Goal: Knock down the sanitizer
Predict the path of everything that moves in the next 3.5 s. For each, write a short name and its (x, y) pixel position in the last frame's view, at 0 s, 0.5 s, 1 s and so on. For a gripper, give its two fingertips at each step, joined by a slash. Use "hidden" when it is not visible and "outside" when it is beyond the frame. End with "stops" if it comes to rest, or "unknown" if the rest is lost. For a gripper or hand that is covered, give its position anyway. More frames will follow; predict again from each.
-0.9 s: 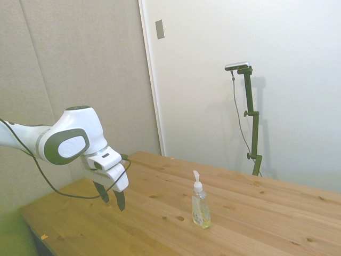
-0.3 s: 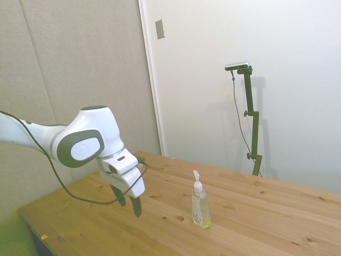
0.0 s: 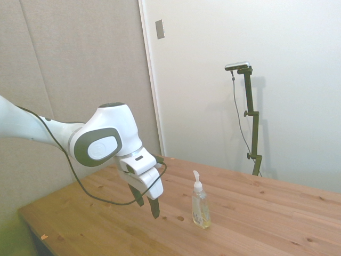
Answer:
clear sanitizer pump bottle: (201, 205) (201, 205) (201, 205) (201, 205) (215, 203) (227, 207) stops
gripper: (154, 213)/(141, 203) (173, 211)/(160, 201) (181, 209)/(173, 203) (187, 206)/(186, 204) (206, 200)/(206, 200) (206, 197)/(206, 197) (195, 198)/(192, 196) (178, 201)/(170, 195)

